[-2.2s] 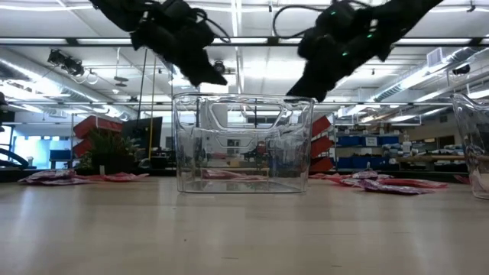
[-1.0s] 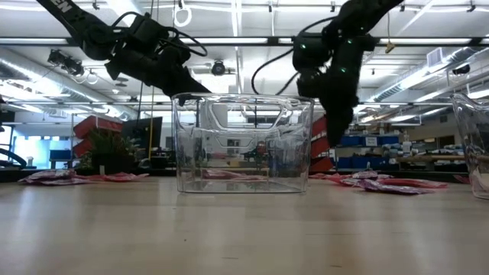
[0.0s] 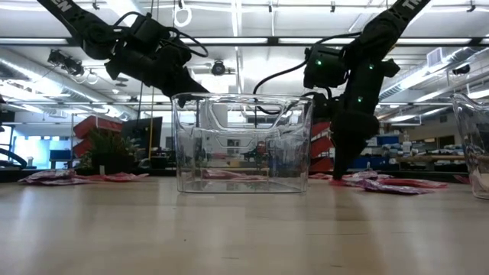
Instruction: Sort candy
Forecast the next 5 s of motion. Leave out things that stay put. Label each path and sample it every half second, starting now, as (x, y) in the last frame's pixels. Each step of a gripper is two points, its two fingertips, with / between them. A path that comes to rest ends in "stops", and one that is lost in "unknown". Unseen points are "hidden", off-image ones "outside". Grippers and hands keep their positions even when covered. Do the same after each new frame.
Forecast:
red candy packet: (346, 181) (338, 180) (338, 180) (338, 174) (297, 124) (257, 100) (260, 144) (257, 167) (248, 180) stops
robot's left gripper: (212, 97)/(212, 97) (212, 97)/(212, 97) (211, 98)/(211, 98) (210, 100)/(210, 100) (211, 97)/(211, 97) (209, 78)/(209, 78) (208, 79)/(208, 79) (208, 80)/(208, 80) stops
robot's right gripper: (337, 178)/(337, 178) (325, 151)/(325, 151) (330, 168)/(332, 165) (335, 184)/(337, 180) (315, 120)/(315, 120) (248, 100)/(248, 100) (271, 119)/(272, 120) (273, 103)/(276, 110) (328, 105)/(332, 108) (384, 166)/(390, 164) (397, 185)/(401, 182)

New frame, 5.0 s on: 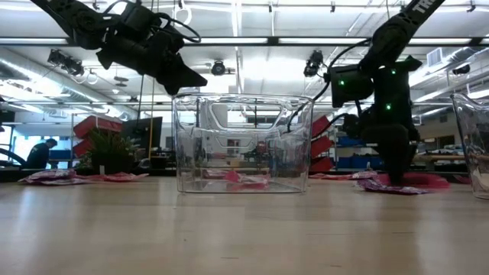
red candy packet: (412, 181) (369, 148) (265, 94) (242, 138) (231, 178) stops
robot's left gripper: (206, 83)/(206, 83) (206, 85)/(206, 85) (205, 88)/(205, 88) (207, 84)/(207, 84) (207, 85)/(207, 85) (206, 86)/(206, 86) (205, 89)/(205, 89) (201, 94)/(201, 94) stops
robot's right gripper: (397, 185)/(401, 182) (357, 149)/(357, 149) (254, 89)/(254, 89) (232, 126)/(232, 128) (249, 98)/(254, 105) (299, 125)/(310, 125) (315, 144)/(325, 143) (327, 162)/(335, 159) (326, 172)/(340, 168) (329, 173)/(339, 170) (286, 145)/(303, 146)

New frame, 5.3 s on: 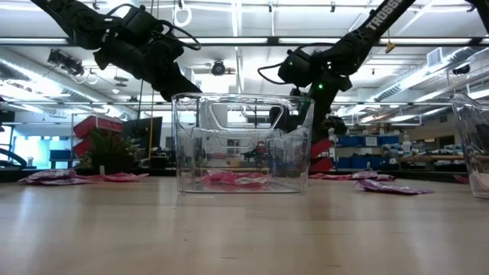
robot's left gripper: (201, 94)/(201, 94) (200, 97)/(200, 97) (200, 98)/(200, 98) (201, 99)/(201, 99) (200, 100)/(200, 100) (200, 101)/(200, 101) (199, 103)/(199, 103) (201, 97)/(201, 97) (200, 100)/(200, 100) (199, 103)/(199, 103) (199, 104)/(199, 104)
robot's right gripper: (292, 144)/(305, 145) (314, 160)/(328, 159) (308, 152)/(316, 151) (310, 127)/(310, 127) (325, 154)/(325, 154) (321, 144)/(321, 144) (352, 84)/(352, 84) (337, 133)/(338, 133) (304, 164)/(305, 164) (324, 169)/(324, 168) (328, 171)/(328, 170)

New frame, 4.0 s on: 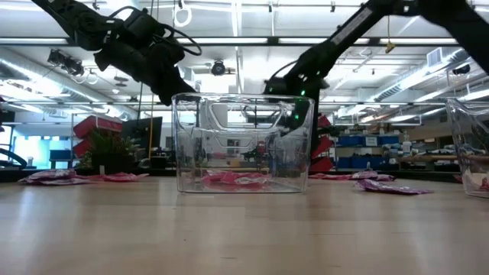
clear bin with pale candies: (472, 147) (471, 148) (470, 149) (470, 149) (470, 149) (470, 149) (468, 150) (465, 151) (462, 152) stops
robot's left gripper: (200, 100)/(200, 100) (199, 103)/(199, 103) (199, 104)/(199, 104) (199, 104)/(199, 104) (198, 106)/(198, 106) (196, 108)/(196, 108) (197, 106)/(197, 106) (197, 105)/(197, 105) (196, 107)/(196, 107) (193, 111)/(193, 111) (191, 113)/(191, 113)
robot's right gripper: (304, 164)/(305, 164) (324, 169)/(324, 168) (328, 171)/(328, 170) (322, 159)/(322, 159) (283, 148)/(283, 148) (307, 155)/(307, 155) (319, 170)/(319, 170) (320, 170)/(320, 170) (318, 169)/(318, 169) (270, 150)/(271, 150) (292, 163)/(292, 163)

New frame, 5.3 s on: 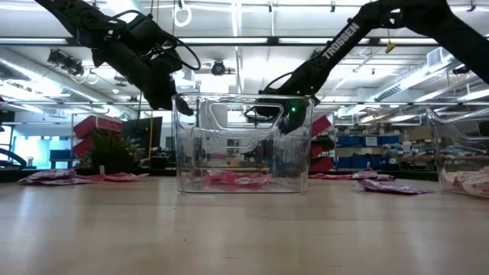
red candy packet: (330, 176) (330, 176) (307, 178) (303, 178) (301, 178) (289, 144) (262, 106) (230, 133) (229, 155) (235, 175) (235, 175)
robot's left gripper: (190, 114)/(190, 114) (190, 114)/(190, 114) (199, 98)/(199, 98) (200, 97)/(200, 97) (200, 98)/(200, 98) (200, 98)/(200, 98) (201, 93)/(201, 93) (201, 93)/(201, 93) (220, 106)/(220, 106) (228, 138)/(230, 137) (224, 163)/(227, 163)
robot's right gripper: (296, 169)/(297, 169) (328, 165)/(328, 165) (308, 168)/(308, 168) (306, 162)/(311, 161) (301, 181)/(314, 179) (310, 156)/(310, 156) (262, 92)/(262, 92) (239, 119)/(240, 120) (254, 76)/(257, 86) (284, 76)/(287, 83) (287, 81)/(290, 87)

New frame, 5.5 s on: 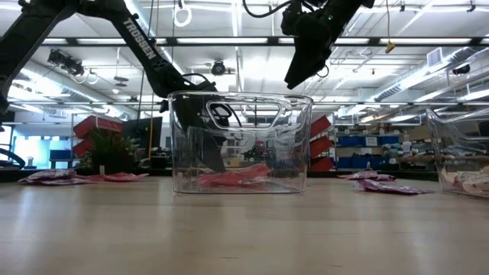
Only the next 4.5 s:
red candy packet: hidden hidden hidden hidden hidden hidden (236, 123) (239, 96) (232, 141) (228, 175)
robot's left gripper: (218, 174)/(222, 175) (221, 171)/(221, 171) (228, 112)/(228, 112) (227, 155)/(229, 154) (221, 176)/(225, 177) (223, 173)/(224, 173) (228, 117)/(228, 117) (224, 100)/(224, 100) (210, 140)/(210, 140) (223, 122)/(222, 120)
robot's right gripper: (287, 82)/(290, 86) (288, 82)/(290, 86) (294, 76)/(296, 79) (293, 75)/(295, 79) (292, 74)/(293, 78) (291, 74)/(293, 77) (296, 73)/(297, 76) (299, 91)/(301, 93) (288, 85)/(290, 87) (284, 81)/(286, 84)

